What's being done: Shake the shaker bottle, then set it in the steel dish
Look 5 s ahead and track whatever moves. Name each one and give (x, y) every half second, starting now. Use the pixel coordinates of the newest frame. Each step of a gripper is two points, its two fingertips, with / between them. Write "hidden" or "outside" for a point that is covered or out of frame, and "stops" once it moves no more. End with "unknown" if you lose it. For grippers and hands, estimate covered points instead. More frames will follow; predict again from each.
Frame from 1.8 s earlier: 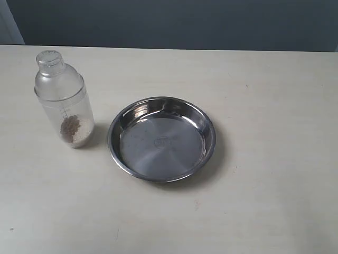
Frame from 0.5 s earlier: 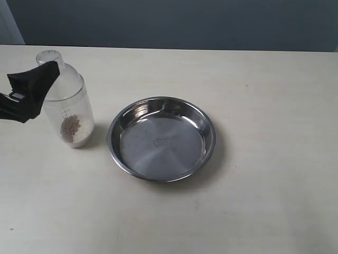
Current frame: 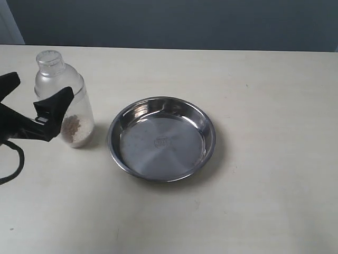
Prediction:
clear plastic shaker bottle: (64, 99) (64, 99) (64, 99) (65, 99) (68, 97) (74, 97) (73, 96) (71, 95) (85, 74) (93, 42) (104, 49)
robot's left gripper: (20, 69)/(71, 83) (32, 89)/(80, 101) (43, 95)/(88, 105) (53, 93)/(95, 102) (55, 83)/(94, 90) (69, 85)/(103, 94) (69, 86)/(103, 96) (64, 87)/(99, 93) (59, 68)/(96, 76) (101, 29)/(139, 36) (131, 67)/(166, 82)

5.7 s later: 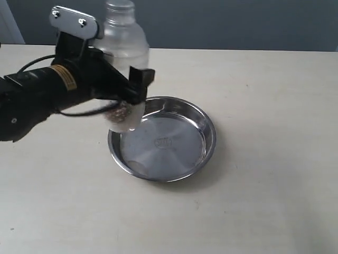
clear plastic shaker bottle: (125, 67) (129, 69) (140, 77) (149, 65) (153, 60) (157, 41) (158, 24) (161, 77) (165, 76) (164, 78) (156, 61)
robot's left gripper: (126, 61)/(164, 74) (129, 62)/(167, 76) (146, 69)/(181, 91) (156, 80)/(190, 103) (147, 27)/(189, 42) (160, 55)/(199, 74) (160, 15)/(204, 35) (160, 61)/(200, 78) (164, 58)/(203, 78) (162, 44)/(203, 60) (158, 19)/(202, 40)

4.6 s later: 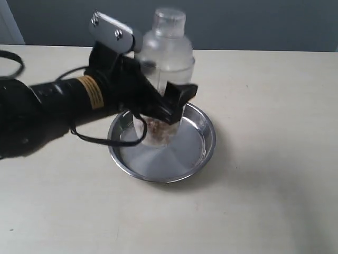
clear plastic shaker bottle: (164, 78) (156, 62) (160, 69) (164, 41) (161, 54) (157, 64) (156, 67) (157, 41) (158, 37) (159, 44) (160, 71)
robot's left gripper: (162, 66)/(200, 84) (155, 11)/(201, 28) (162, 52)/(202, 68) (169, 68)/(207, 85) (160, 25)/(203, 42) (157, 62)/(196, 79) (160, 34)/(202, 53) (161, 44)/(203, 63) (154, 60)/(193, 78) (160, 51)/(202, 66) (165, 33)/(209, 51)

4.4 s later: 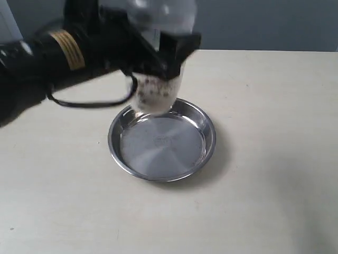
clear plastic shaker bottle: (158, 39) (160, 65) (162, 92) (154, 86) (155, 51) (156, 53) (161, 54) (165, 38) (167, 64) (166, 68) (169, 64)
robot's left gripper: (161, 26)/(205, 43) (166, 21)/(211, 42) (162, 73)/(201, 92) (155, 25)/(200, 44) (155, 24)/(200, 42) (160, 67)/(199, 86) (163, 20)/(208, 34) (166, 44)/(209, 63) (163, 40)/(207, 55) (168, 2)/(217, 17) (168, 61)/(208, 79)

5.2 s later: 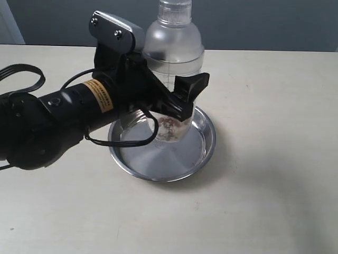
clear plastic shaker bottle: (172, 69) (164, 73) (157, 77) (157, 84) (159, 95) (160, 98) (160, 101) (160, 107) (162, 111) stops
robot's left gripper: (170, 56)/(211, 73) (167, 58)/(207, 70) (152, 62)/(191, 74) (151, 76)/(189, 89) (152, 82)/(189, 95) (152, 82)/(189, 96) (152, 88)/(189, 102) (153, 93)/(188, 107) (154, 99)/(189, 112) (155, 96)/(190, 109) (153, 96)/(188, 110)

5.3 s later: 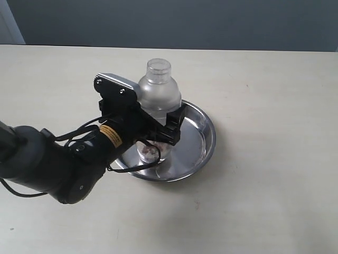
clear plastic shaker bottle: (158, 110) (157, 110) (155, 111) (154, 112) (153, 113) (152, 114) (149, 115) stops
robot's left gripper: (144, 91)/(186, 106) (146, 90)/(189, 106) (146, 90)/(189, 106) (138, 90)/(182, 106) (139, 91)/(182, 107) (141, 90)/(184, 106) (138, 84)/(182, 101) (137, 77)/(182, 95) (134, 61)/(182, 80) (126, 26)/(155, 39) (79, 28)/(79, 28)

